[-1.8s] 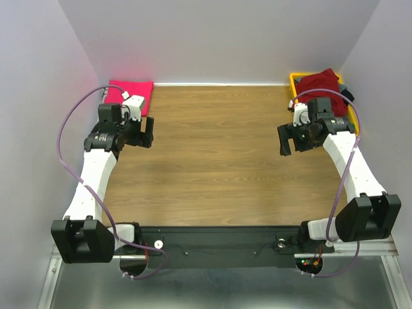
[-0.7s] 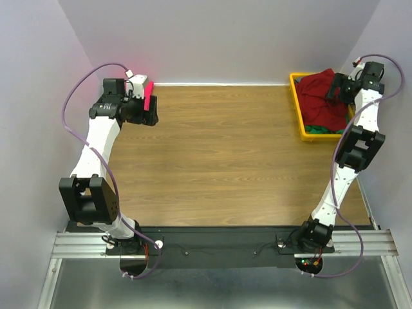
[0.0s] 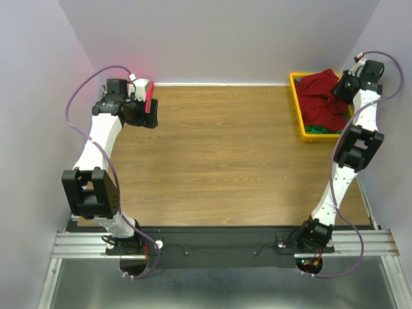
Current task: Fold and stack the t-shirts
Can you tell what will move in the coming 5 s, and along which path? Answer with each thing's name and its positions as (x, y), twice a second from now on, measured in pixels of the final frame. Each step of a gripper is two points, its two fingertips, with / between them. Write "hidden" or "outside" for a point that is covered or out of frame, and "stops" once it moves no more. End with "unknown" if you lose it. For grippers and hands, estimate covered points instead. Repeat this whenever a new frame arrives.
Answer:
dark red t-shirt: (322, 100) (330, 89) (295, 85) (226, 102) (218, 158) (218, 158) (221, 152) (226, 144) (227, 141) (228, 136) (228, 131)
robot's left gripper: (138, 120)/(157, 124) (141, 114)/(159, 119) (139, 97)/(158, 102) (135, 91)/(154, 95) (146, 120)/(160, 128) (165, 138)/(176, 149) (164, 132)/(175, 140) (153, 130)/(164, 135) stops
robot's right gripper: (333, 90)/(333, 90) (360, 38)/(360, 38) (302, 24)/(302, 24) (254, 66)/(254, 66) (243, 129)/(257, 125) (256, 160)/(268, 155) (263, 131)/(274, 126) (247, 156)/(256, 146) (231, 189)/(237, 177) (235, 181)/(235, 181) (246, 128)/(246, 128)

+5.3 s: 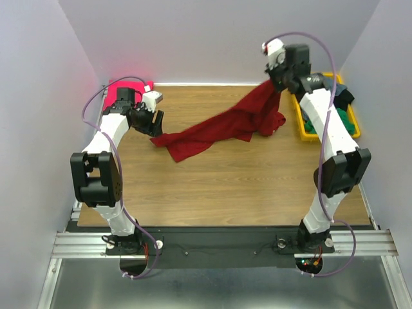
dark red t-shirt: (232, 125) (231, 124) (223, 128) (221, 128) (218, 129) (213, 102) (207, 48) (214, 51) (232, 92) (250, 132) (244, 163)
robot's left gripper: (150, 128)/(162, 133) (153, 125)/(163, 130) (167, 101)/(177, 108) (173, 121)/(181, 125) (168, 124)/(168, 124) (152, 55)/(152, 55) outside outside (118, 19)/(118, 19) (113, 80)/(113, 80) (143, 115)/(143, 115)
robot's right gripper: (274, 79)/(274, 79) (274, 77)/(274, 77) (274, 99)/(274, 99) (280, 106)/(280, 106) (280, 109)/(280, 109) (291, 48)/(291, 48) outside outside outside outside (313, 56)/(313, 56)

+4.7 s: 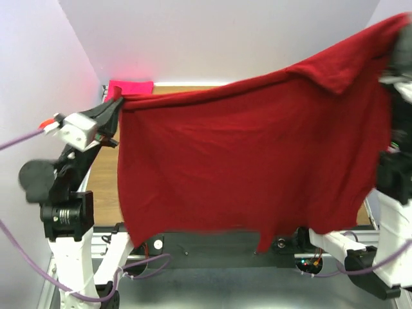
dark red t-shirt: (259, 151) (231, 174) (217, 172) (214, 158) (213, 165) (212, 171) stops
robot's left gripper: (123, 92)/(123, 92) (151, 134)/(151, 134) (157, 125)/(157, 125) (154, 107)/(154, 107) (146, 108)/(148, 109) (141, 123)/(143, 125) (128, 125)/(135, 130) (127, 118)/(135, 120) (136, 137)/(143, 138) (135, 144)/(142, 145) (132, 153)/(139, 153)
robot's right gripper: (409, 10)/(409, 10) (283, 92)/(283, 92) (269, 103)/(269, 103) (270, 83)/(270, 83) (270, 99)/(270, 99) (266, 142)/(266, 142) (262, 133)/(269, 128) (271, 132)/(278, 131) (267, 129)/(272, 129) (268, 132)/(273, 132) (269, 132)/(272, 132)

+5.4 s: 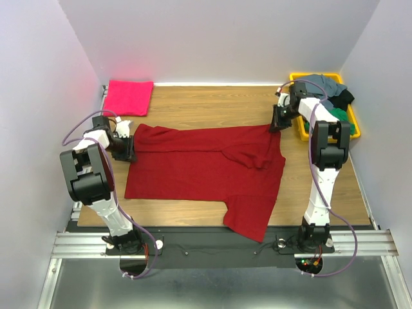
dark red t-shirt: (212, 171) (216, 169) (220, 167) (220, 167) (220, 167) (220, 167) (217, 166) (212, 162) stops
robot's left gripper: (132, 160)/(136, 160) (131, 160)/(134, 160) (133, 111)/(141, 111) (153, 116)/(161, 117) (150, 116)/(157, 118) (153, 121)/(155, 121) (140, 115)/(140, 115) (136, 109)/(141, 109) (126, 127)/(130, 128) (137, 163)/(138, 165) (146, 179)/(146, 181)
robot's right gripper: (270, 131)/(270, 131) (282, 119)/(282, 119) (280, 126)/(280, 126) (279, 126)/(279, 126) (279, 127)/(279, 127) (279, 127)/(279, 127) (281, 127)/(281, 127) (276, 125)/(282, 125) (284, 127)/(297, 124) (265, 167)/(270, 163) (276, 172)/(280, 167)

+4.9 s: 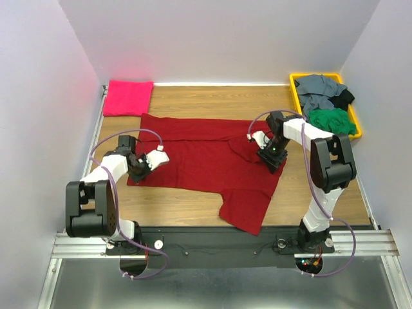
dark red t-shirt: (212, 162) (225, 165) stops
robot's left gripper: (143, 177)/(144, 178) (155, 191)/(155, 193) (156, 146)/(159, 152) (153, 144)/(157, 149) (149, 140)/(152, 145) (148, 146)/(149, 151) (150, 150)/(150, 152) (149, 149)/(149, 149) (147, 135)/(147, 135) (147, 136)/(148, 140) (149, 145)/(150, 150)
robot's right gripper: (274, 172)/(278, 167) (286, 162)/(290, 157) (272, 141)/(280, 130) (271, 153)/(280, 144) (275, 148)/(275, 148) (275, 146)/(275, 146) (275, 146)/(275, 146) (275, 144)/(275, 144) (274, 138)/(276, 135) (267, 157)/(273, 151) (269, 153)/(269, 153)

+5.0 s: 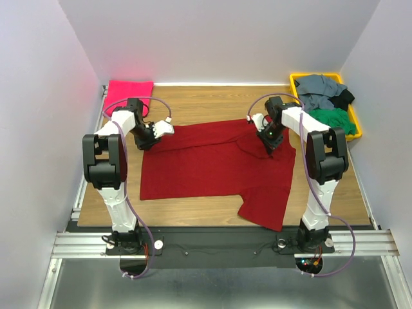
dark red t-shirt: (225, 165) (225, 165) (225, 165) (223, 164) (223, 164) (223, 164) (223, 163) (222, 159) (222, 156) (222, 160) (223, 163)
robot's left gripper: (149, 145)/(150, 150) (149, 150)/(149, 155) (148, 148)/(148, 148) (147, 144)/(147, 145) (148, 144)/(148, 147) (148, 144)/(148, 144) (148, 132)/(148, 132) (143, 108)/(143, 108) (143, 100)/(143, 100) (144, 118)/(144, 118) (144, 124)/(144, 124)
robot's right gripper: (269, 153)/(269, 153) (269, 153)/(269, 153) (270, 150)/(270, 150) (269, 144)/(269, 144) (270, 145)/(270, 145) (270, 145)/(270, 145) (272, 130)/(272, 130) (274, 113)/(274, 113) (274, 107)/(274, 107) (275, 121)/(275, 121) (276, 135)/(276, 135)

